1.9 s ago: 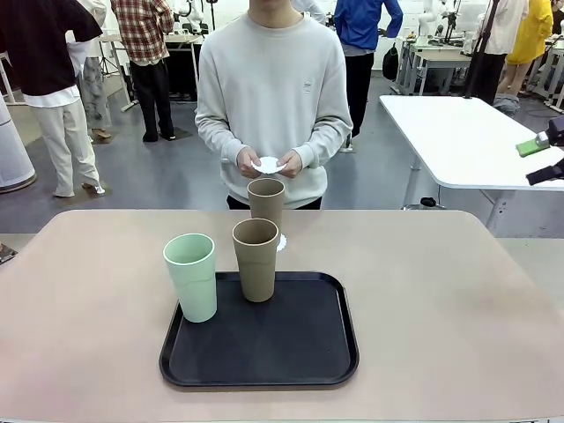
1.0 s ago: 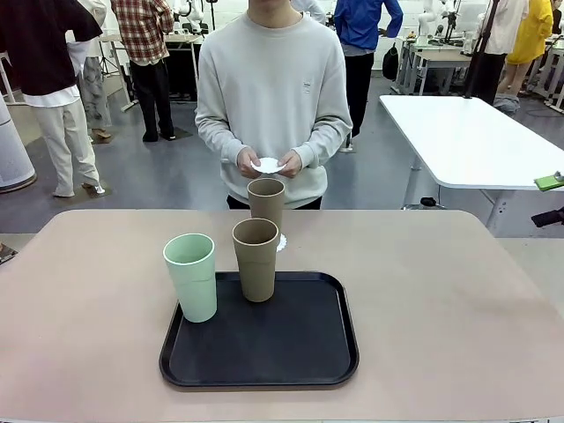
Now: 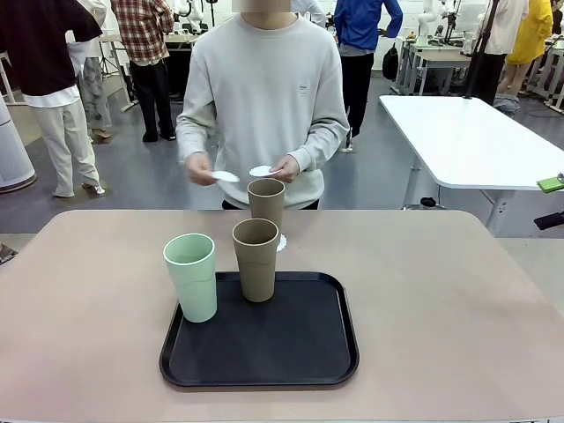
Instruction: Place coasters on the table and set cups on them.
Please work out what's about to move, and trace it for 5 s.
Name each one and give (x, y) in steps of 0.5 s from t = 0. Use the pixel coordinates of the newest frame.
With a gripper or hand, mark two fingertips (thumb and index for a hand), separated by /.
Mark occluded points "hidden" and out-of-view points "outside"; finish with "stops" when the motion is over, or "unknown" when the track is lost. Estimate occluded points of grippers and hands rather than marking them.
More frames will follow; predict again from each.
white paper coaster: (226, 176) (106, 237) (104, 246) stops
white paper coaster: (264, 171) (267, 171) (269, 172) (261, 171) (252, 169) (249, 169) (251, 167) (254, 165) (258, 164) (262, 164) (265, 166)
hand on the left: (214, 174)/(216, 180) (100, 229)/(88, 226) (100, 244)/(83, 237) (202, 201)/(195, 202) (245, 173)/(247, 179) (246, 170)/(249, 176) (249, 167)/(252, 174) (253, 165)/(256, 172) (258, 163)/(260, 171) (261, 163)/(263, 171) (263, 166)/(264, 173)
hand on the right: (271, 170)/(270, 176) (271, 171)/(271, 176) (274, 171)/(272, 176) (267, 170)/(266, 175) (257, 169)/(256, 175) (254, 168)/(253, 175) (255, 167)/(254, 174) (258, 166)/(258, 172) (262, 165)/(263, 171) (265, 165)/(266, 171) (267, 167)/(268, 173)
robot's left gripper: outside outside outside outside outside outside outside outside outside (3, 170)/outside (21, 211)/(17, 197)

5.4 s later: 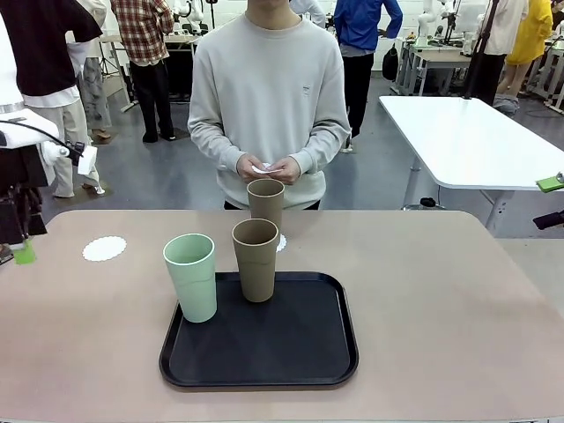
robot's left gripper: (27, 260)/(40, 235) (35, 264)/(49, 238) (64, 254)/(81, 229) (89, 259)/(113, 229) (109, 290)/(130, 264) (110, 291)/(131, 265) (118, 284)/(139, 257) (135, 280)/(150, 253) (149, 287)/(166, 260) (157, 295)/(176, 267) (165, 296)/(184, 268)

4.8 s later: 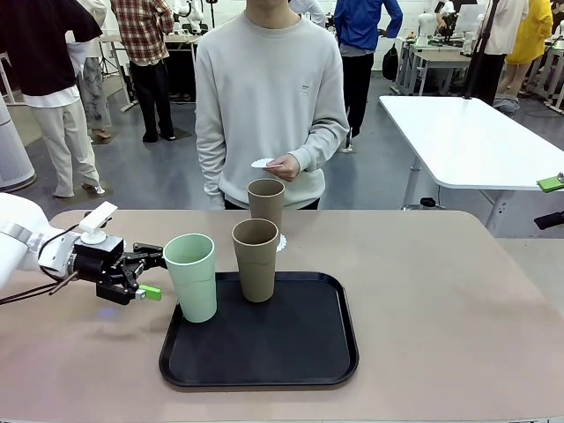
light green cup: (191, 276) (191, 276) (191, 276) (193, 276) (195, 277) (193, 271) (189, 263) (174, 207) (166, 176) (163, 171) (141, 156)
robot's left gripper: (162, 295)/(180, 267) (169, 299)/(188, 271) (176, 302)/(196, 274) (187, 302)/(207, 275) (196, 303)/(215, 277) (212, 294)/(217, 287) (196, 291)/(213, 268) (177, 226)/(197, 205) (175, 204)/(195, 185) (175, 205)/(194, 186) (154, 176)/(170, 159)

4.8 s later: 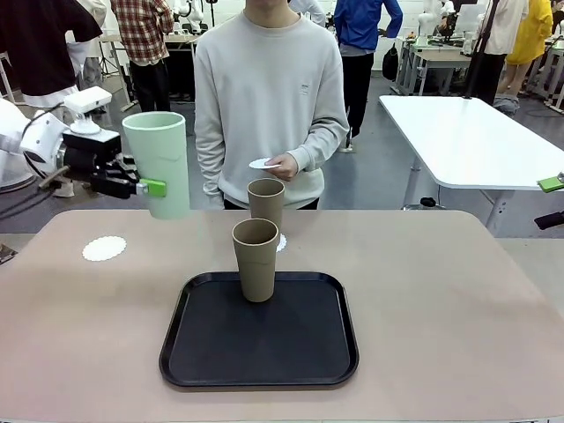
light green cup: (159, 163) (115, 145) (73, 142) (62, 142) (65, 152) (68, 152) (69, 153) (70, 153) (72, 158) (77, 169) (80, 183)
robot's left gripper: (168, 191)/(186, 173) (126, 169)/(140, 154) (89, 163)/(99, 150) (76, 161)/(86, 148) (78, 169)/(88, 156) (83, 171)/(94, 157) (83, 172)/(94, 159) (83, 172)/(94, 159) (84, 174)/(95, 160) (93, 189)/(103, 175) (92, 202)/(102, 186)

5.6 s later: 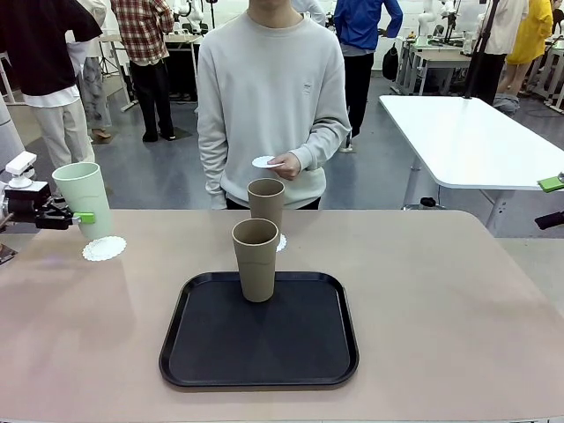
light green cup: (84, 200) (87, 209) (89, 218) stops
robot's left gripper: (97, 219)/(107, 203) (98, 227)/(108, 211) (99, 237)/(110, 221) (100, 239)/(110, 222) (100, 239)/(110, 222) (99, 243)/(111, 224) (97, 242)/(109, 223) (97, 244)/(109, 224) (91, 246)/(104, 226) (87, 246)/(100, 227) (69, 249)/(84, 230)

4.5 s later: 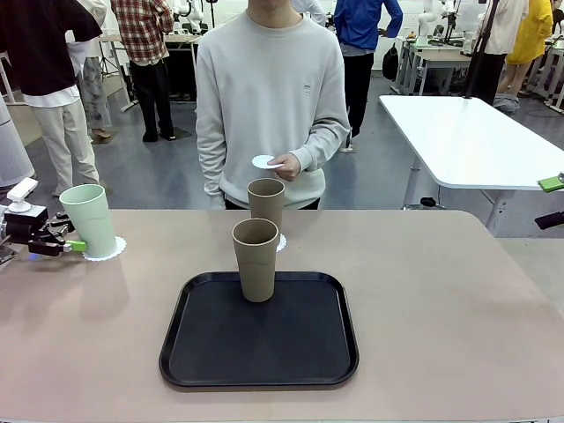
robot's left gripper: (87, 246)/(100, 227) (69, 249)/(84, 230) (13, 208)/(17, 199) (14, 189)/(11, 184) (25, 179)/(16, 171) (23, 184)/(15, 176) (23, 183)/(15, 174) (28, 176)/(12, 170) (15, 201)/outside (12, 197)/outside outside

